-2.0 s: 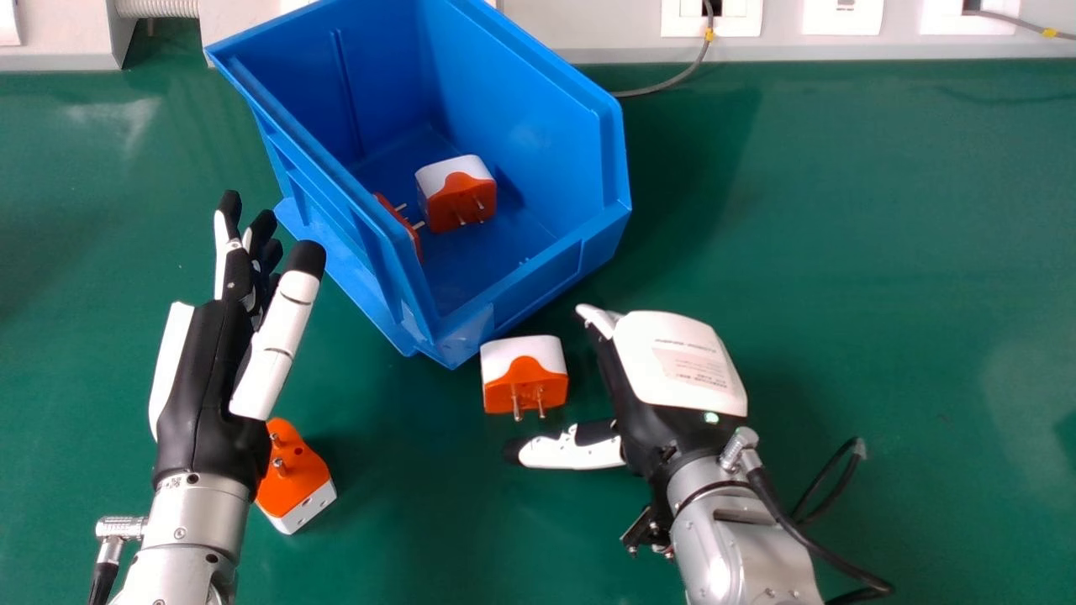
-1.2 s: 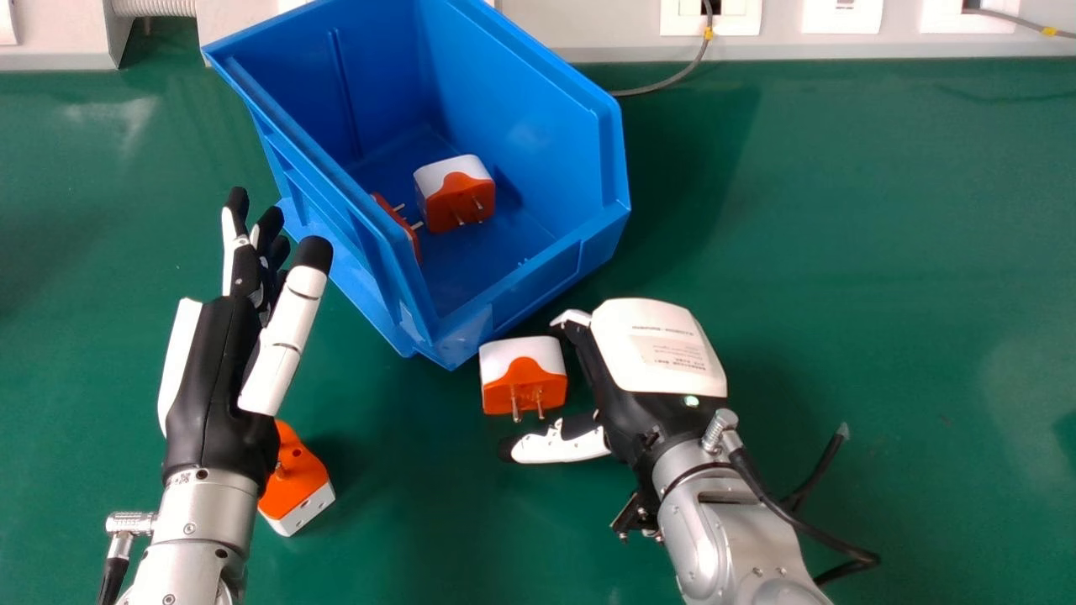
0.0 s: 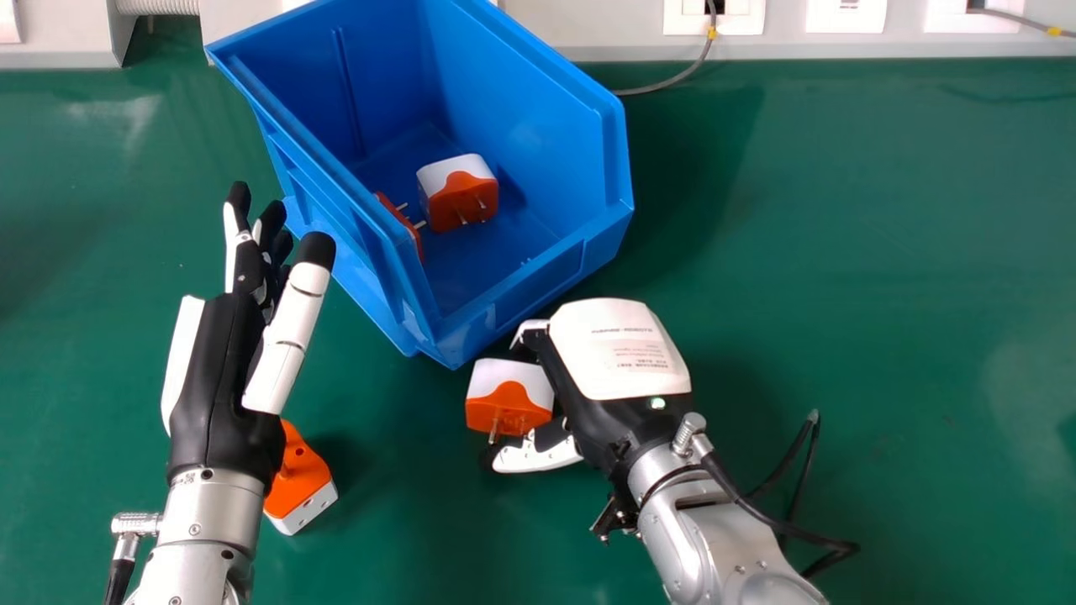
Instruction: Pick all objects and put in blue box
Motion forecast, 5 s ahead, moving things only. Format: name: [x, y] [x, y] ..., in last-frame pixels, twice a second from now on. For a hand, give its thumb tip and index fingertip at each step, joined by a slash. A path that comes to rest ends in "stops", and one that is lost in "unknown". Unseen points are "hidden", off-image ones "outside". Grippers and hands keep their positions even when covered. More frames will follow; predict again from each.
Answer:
orange and white plug adapter: [509, 398] [509, 424] [509, 450] [547, 429] [554, 309] [489, 174] [426, 136] [402, 146] [408, 154] [450, 172] [518, 215]
left robot hand: [319, 240]/[239, 188] [318, 242]/[238, 190] [317, 243]/[237, 192] [314, 245]/[235, 193] [310, 244]/[229, 192] [303, 248]/[221, 194] [297, 255]/[215, 201] [293, 261]/[211, 208] [291, 264]/[209, 210] [288, 262]/[205, 208] [282, 259]/[198, 205]
right robot hand: [488, 457]/[519, 361] [497, 483]/[519, 384] [506, 509]/[519, 408] [542, 493]/[556, 383] [545, 381]/[563, 259] [487, 248]/[495, 124] [437, 205]/[429, 88] [421, 210]/[402, 101] [427, 215]/[408, 109] [416, 200]/[409, 85] [403, 187]/[409, 57]

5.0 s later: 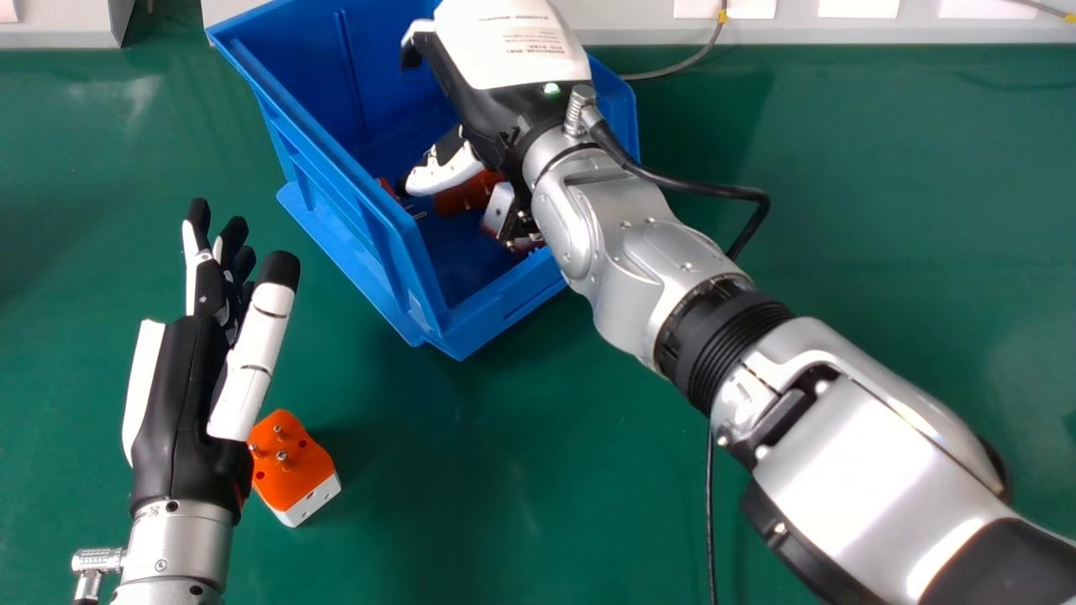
left robot hand: [282, 259]/[198, 205] [274, 259]/[192, 203] [232, 279]/[155, 220] [177, 294]/[104, 240] [160, 302]/[84, 247] [151, 301]/[74, 250] [158, 306]/[84, 259] [165, 294]/[91, 247] [169, 285]/[93, 240] [177, 281]/[99, 237] [178, 276]/[100, 231]
right robot hand: [403, 187]/[409, 57] [414, 175]/[430, 0] [528, 387]/[551, 181] [512, 549]/[515, 357] [441, 603]/[393, 504] [395, 603]/[281, 528] [363, 603]/[229, 455] [356, 603]/[203, 423] [368, 589]/[229, 427] [366, 555]/[232, 403] [354, 546]/[225, 404]

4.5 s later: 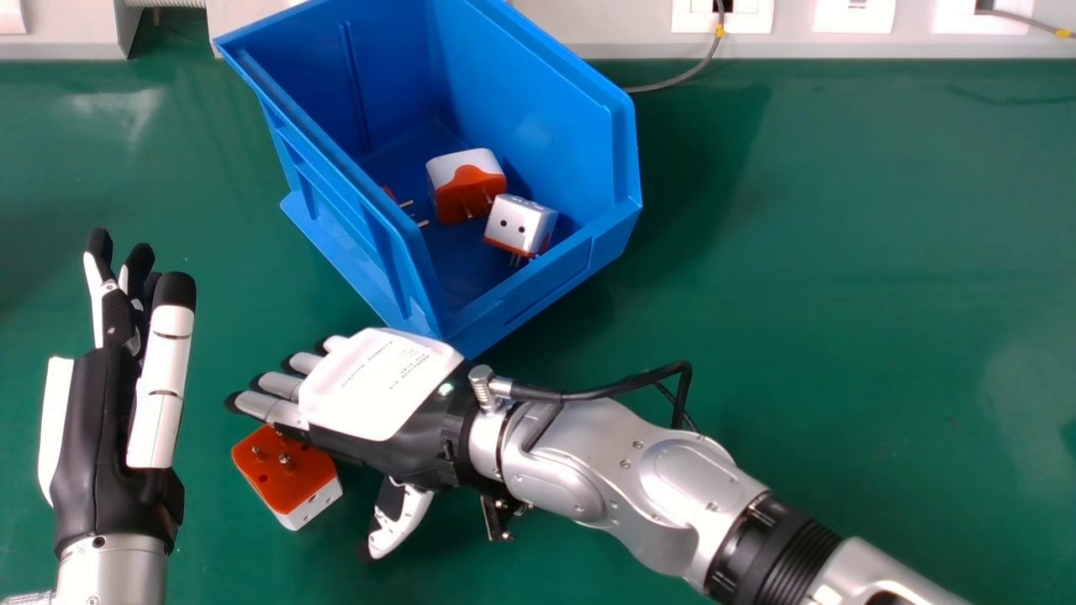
orange and white plug adapter: [288, 474] [288, 474] [288, 474] [289, 476] [294, 482] [316, 484] [323, 479] [323, 473] [337, 489] [385, 503] [479, 455]
left robot hand: [177, 281]/[99, 237] [178, 276]/[100, 231] [180, 272]/[101, 225] [183, 267]/[105, 220] [183, 264]/[106, 215] [180, 261]/[101, 212] [182, 255]/[104, 207] [183, 254]/[107, 204] [181, 250]/[105, 201] [179, 246]/[105, 198] [177, 243]/[106, 198]
right robot hand: [366, 555]/[232, 403] [354, 546]/[225, 404] [341, 538]/[219, 405] [342, 534]/[230, 414] [343, 528]/[254, 432] [365, 526]/[282, 439] [370, 519]/[289, 432] [371, 512]/[295, 425] [381, 536]/[312, 440] [422, 559]/[360, 448] [507, 518]/[458, 395]

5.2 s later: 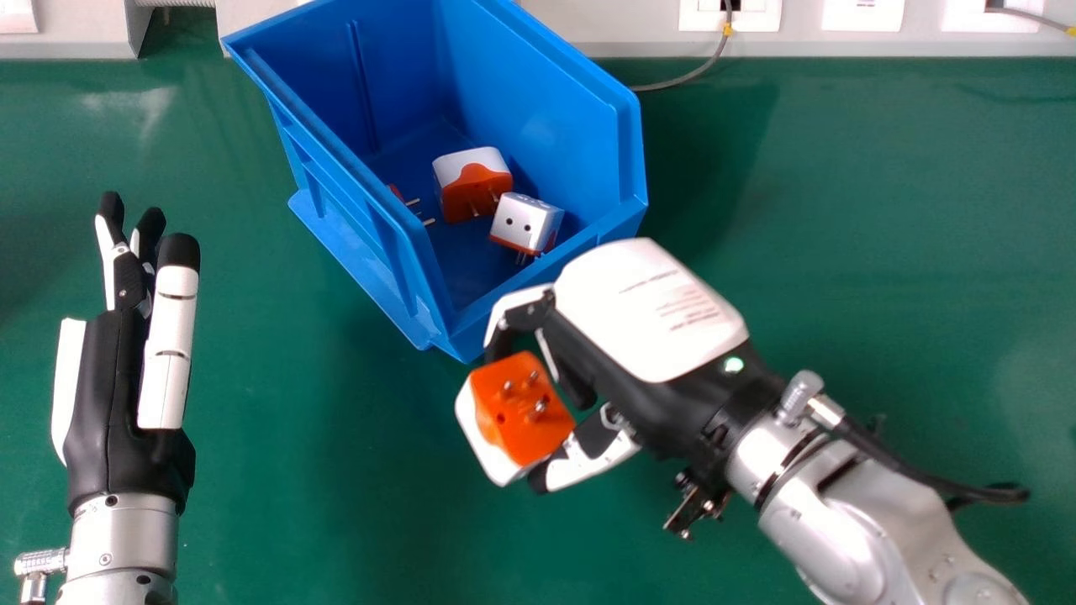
orange and white plug adapter: [514, 417] [520, 290] [507, 180] [468, 129] [447, 136] [450, 153] [452, 181] [451, 227] [451, 264] stops
left robot hand: [180, 242]/[111, 198] [180, 241]/[110, 198] [181, 244]/[110, 202] [181, 251]/[110, 208] [178, 255]/[106, 212] [174, 263]/[97, 216] [175, 266]/[95, 217] [182, 262]/[101, 212] [189, 260]/[110, 213] [192, 261]/[122, 218] [196, 262]/[129, 214]
right robot hand: [536, 481]/[494, 356] [538, 356]/[508, 228] [524, 246]/[500, 118] [488, 191]/[461, 70] [473, 191]/[440, 78] [478, 206]/[442, 98] [466, 202]/[446, 89] [428, 169]/[452, 40] [413, 153]/[483, 0] [593, 209]/[692, 65] [810, 260]/[899, 171]

